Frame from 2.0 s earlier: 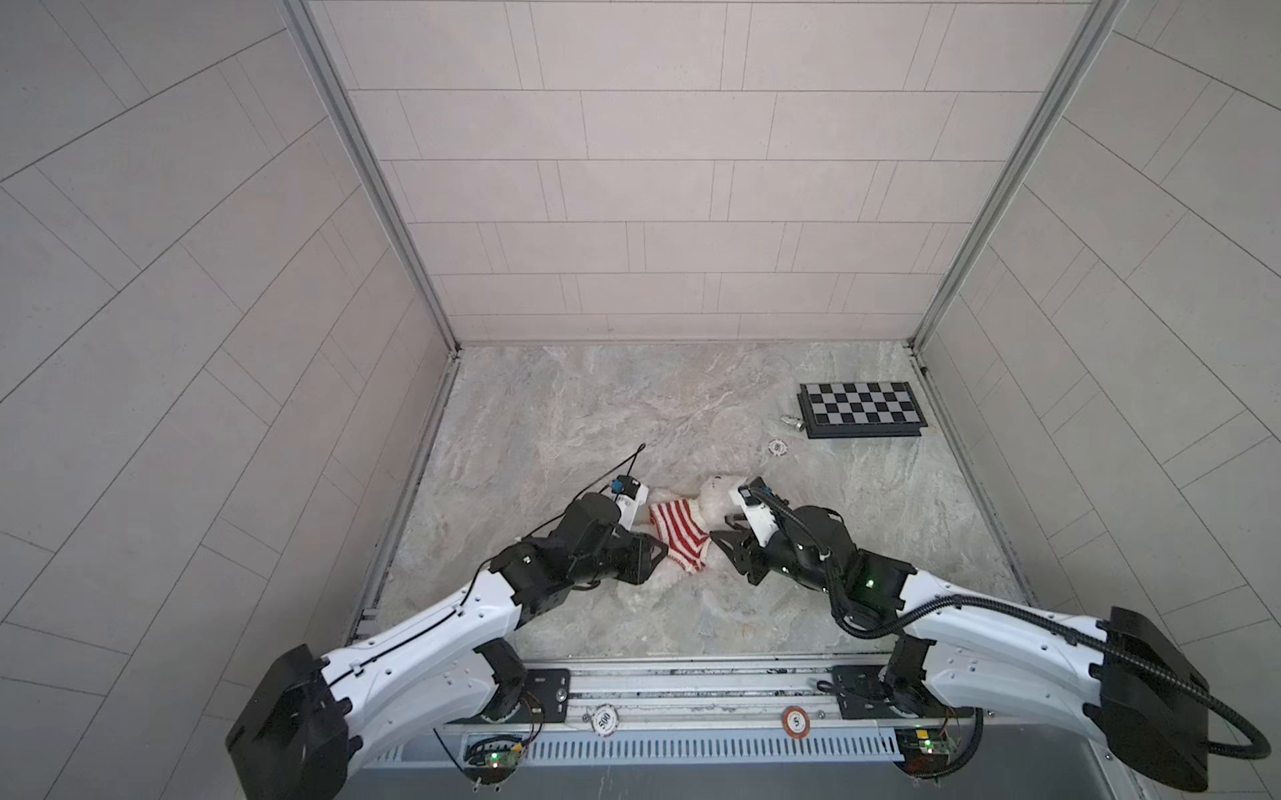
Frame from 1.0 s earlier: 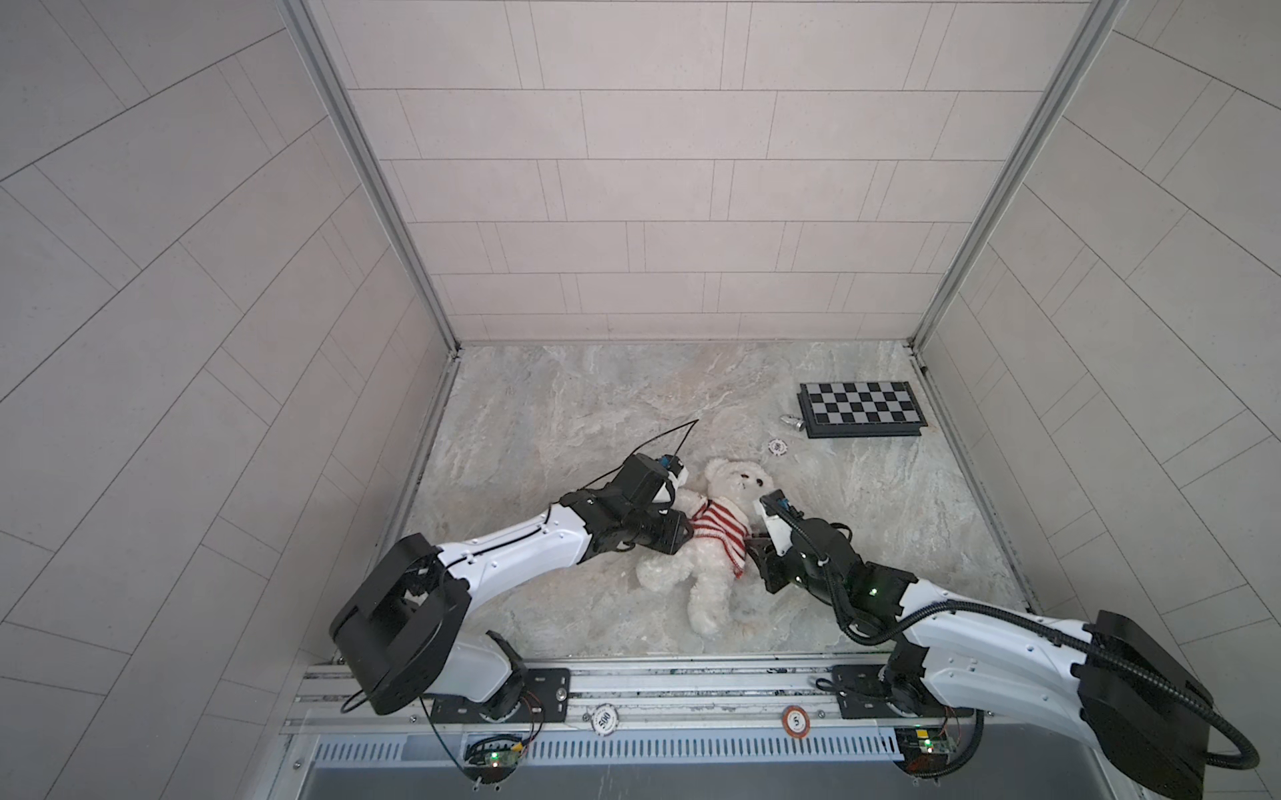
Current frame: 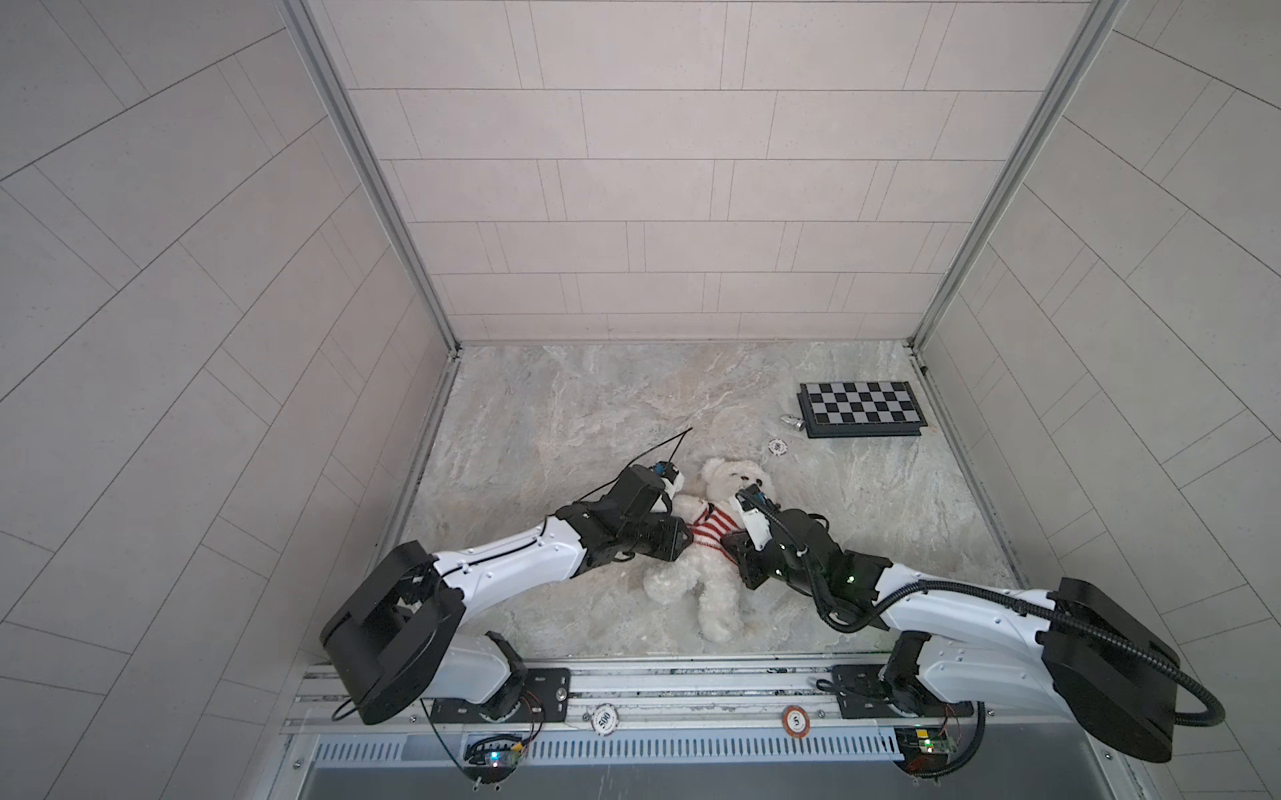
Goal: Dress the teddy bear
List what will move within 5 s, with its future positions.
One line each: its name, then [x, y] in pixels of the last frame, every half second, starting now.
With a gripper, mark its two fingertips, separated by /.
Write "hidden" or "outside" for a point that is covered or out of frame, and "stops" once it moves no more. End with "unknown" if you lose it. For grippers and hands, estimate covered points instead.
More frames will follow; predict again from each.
white teddy bear: [715, 542] [715, 542] [714, 538] [712, 534] [711, 524] [712, 509] [714, 501] [721, 502] [702, 487] [685, 480] [676, 477]
red and white striped shirt: [717, 534] [721, 536] [720, 536] [719, 532] [719, 522] [719, 507] [719, 499] [729, 492] [708, 481] [688, 478] [680, 472]
left gripper: [693, 538]/[693, 528] [695, 526]/[696, 516] [717, 526]/[719, 516] [705, 530]/[706, 520] [696, 527]/[698, 518] [693, 526]/[696, 517] [693, 540]/[695, 530] [708, 522]/[708, 515] [670, 503]/[673, 495] [678, 504]/[679, 495] [689, 508]/[689, 496]
right gripper: [723, 542]/[733, 534] [735, 542]/[745, 534] [744, 537]/[760, 527] [743, 530]/[757, 523] [739, 518]/[751, 512] [736, 503]/[748, 498] [738, 497]/[750, 493] [765, 494]/[793, 487] [755, 494]/[782, 489] stops

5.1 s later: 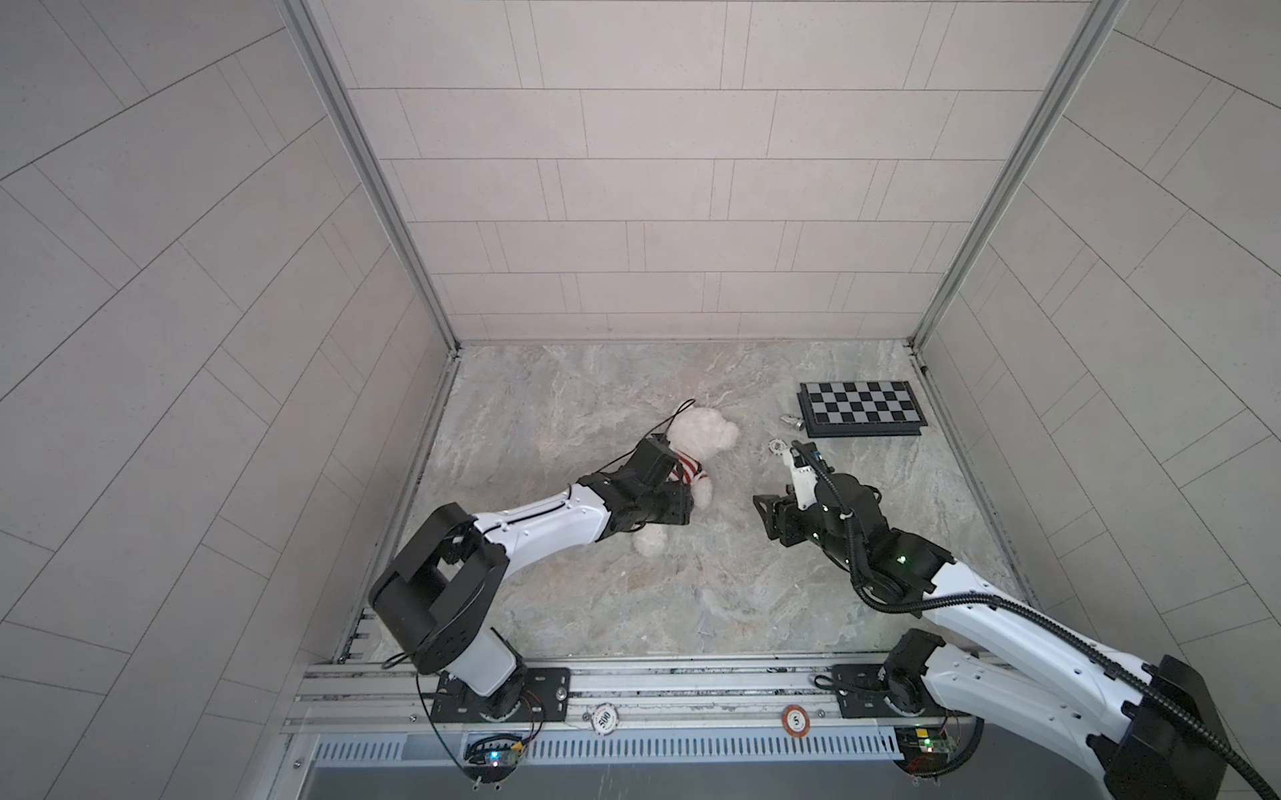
white teddy bear: [675, 476] [676, 476] [674, 471] [671, 467] [671, 468] [675, 462] [670, 469] [660, 495] [662, 502] [681, 510] [690, 514]
red and white striped shirt: [679, 470] [683, 474] [677, 469] [672, 465] [673, 464] [675, 461] [671, 469] [664, 495] [664, 500] [681, 510] [689, 514]
left gripper: [691, 508]/[691, 496] [676, 512]/[679, 498] [673, 514]/[675, 500] [669, 516]/[671, 502] [676, 488]/[676, 476] [669, 489]/[668, 477] [661, 502]/[658, 488] [652, 532]/[648, 518] [653, 536]/[649, 522] [664, 534]/[664, 524] [673, 531]/[673, 520]
right gripper: [753, 498]/[781, 492] [759, 496]/[789, 490] [750, 487]/[779, 481] [740, 478]/[769, 472] [739, 476]/[767, 470] [744, 479]/[772, 473] [739, 474]/[765, 469] [710, 462]/[729, 452] [697, 471]/[711, 461] [727, 485]/[741, 477] [738, 493]/[751, 485]

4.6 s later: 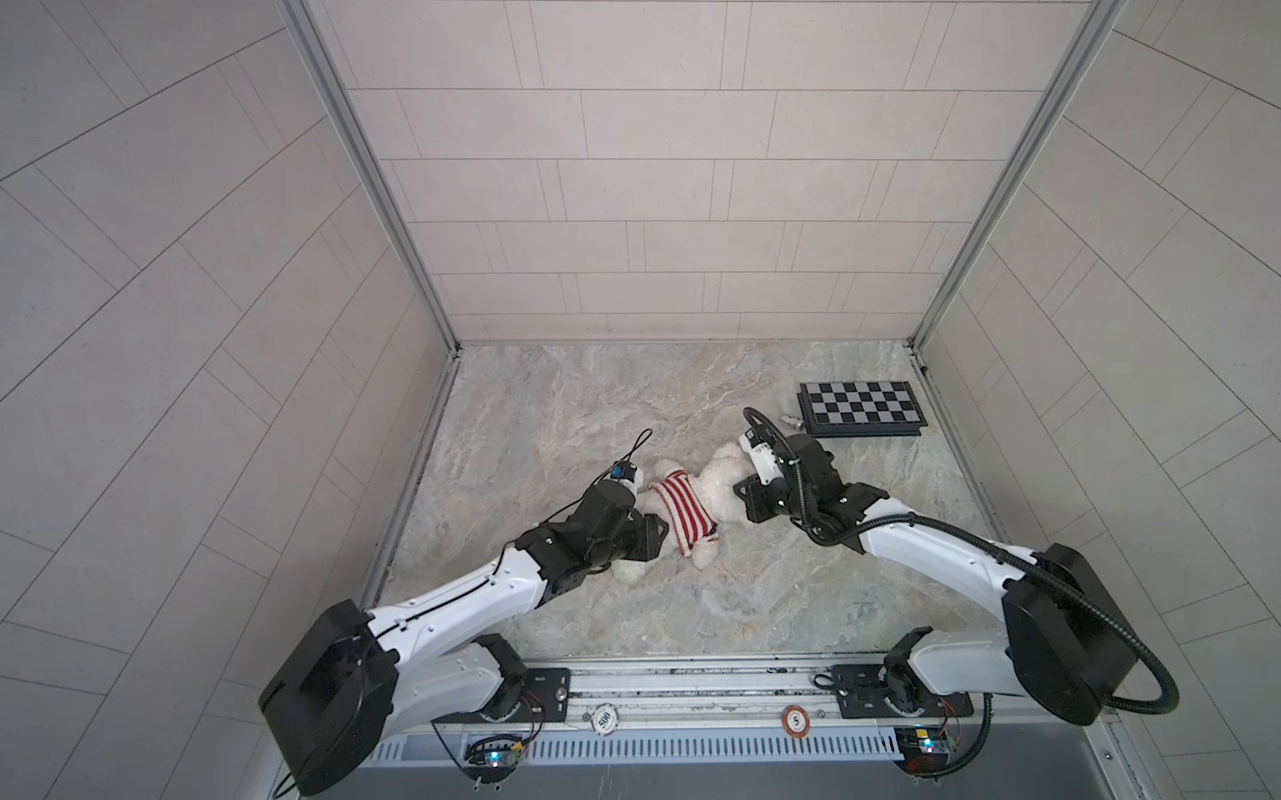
left gripper: [667, 534]/[667, 524] [674, 530]/[674, 519] [682, 525]/[682, 514] [688, 522]/[688, 510] [687, 522]/[687, 510] [669, 520]/[669, 510] [667, 530]/[667, 518] [669, 528]/[670, 518] [667, 505]/[669, 495] stops
right gripper: [733, 488]/[747, 480] [739, 494]/[752, 486] [745, 499]/[758, 493] [751, 504]/[763, 498] stops

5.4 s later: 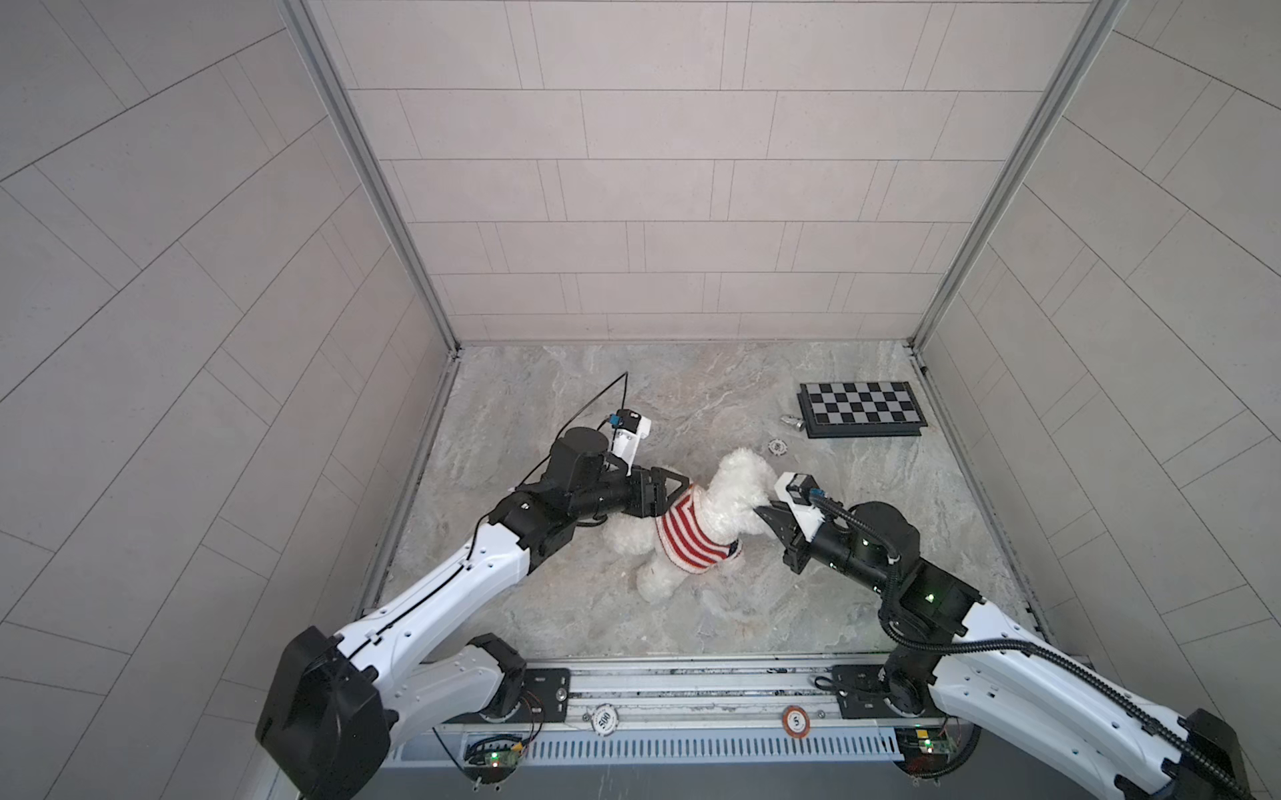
white teddy bear: [695, 524] [691, 524] [695, 526] [699, 522] [629, 478] [605, 473] [612, 494] [622, 512] [643, 522] [675, 526] [691, 524]
red and white striped shirt: [695, 532] [691, 532] [696, 540] [699, 528] [627, 482] [606, 476] [620, 496] [630, 516] [651, 517] [680, 520] [695, 516]
left gripper: [679, 498]/[691, 480] [675, 494]/[683, 480] [679, 498]/[686, 488] [670, 484]/[676, 474] [619, 457]/[618, 444] [614, 460]/[612, 446] [641, 483]/[641, 470] [642, 491]/[643, 479] [641, 501]/[642, 491] [685, 520]/[686, 510] [705, 516]/[707, 506]
right gripper: [753, 510]/[765, 504] [749, 510]/[763, 504] [751, 510]/[763, 504] [755, 498]/[767, 494] [755, 492]/[775, 498] [762, 491]/[788, 496] [774, 493]/[804, 489] [780, 495]/[812, 484] stops

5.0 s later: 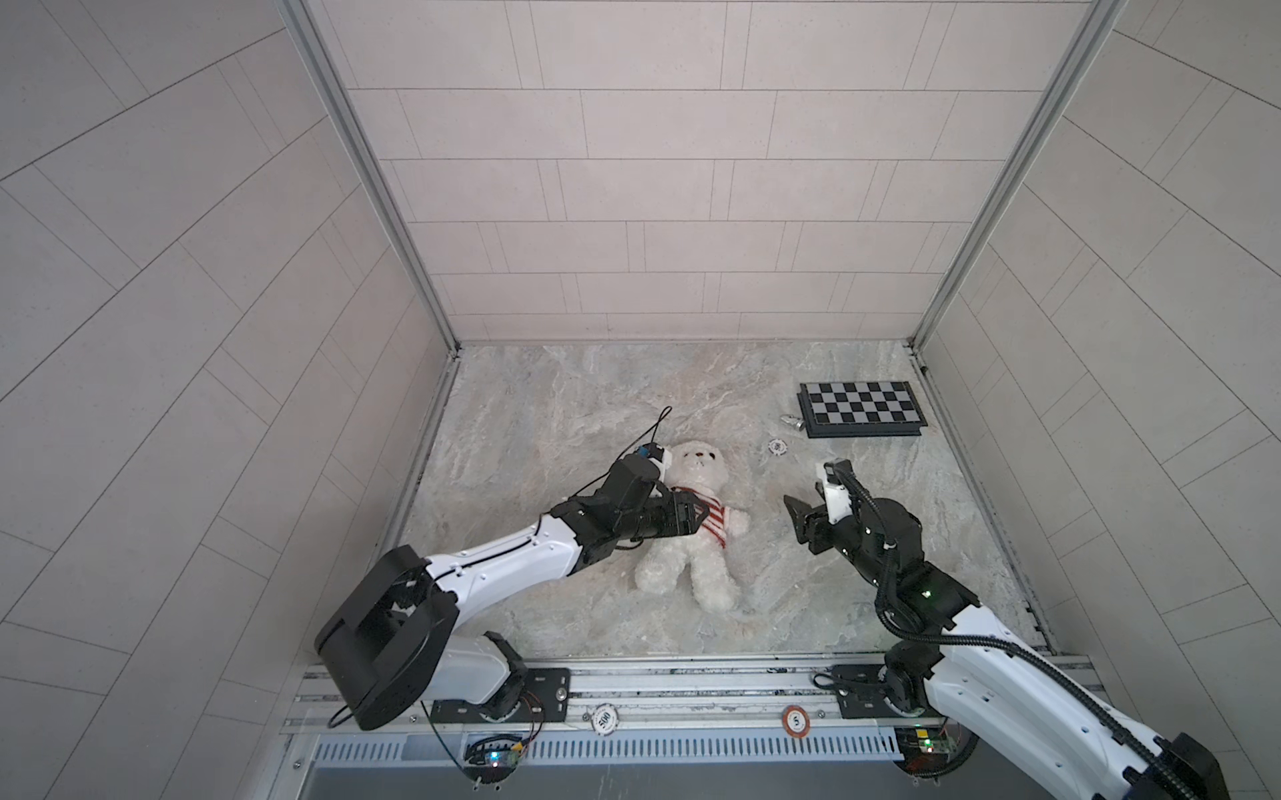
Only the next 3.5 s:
left gripper: [705, 516]/[707, 506] [647, 486]/[653, 454] [580, 428]/[504, 444] [546, 448]/[478, 464] [538, 442]/[476, 456] [542, 441]/[483, 454] [550, 436]/[492, 446] [548, 436]/[490, 446]
right gripper: [783, 498]/[815, 484] [807, 484]/[843, 476] [855, 468]/[911, 470] [853, 462]/[911, 466] [843, 458]/[899, 458] [837, 450]/[893, 453] stops

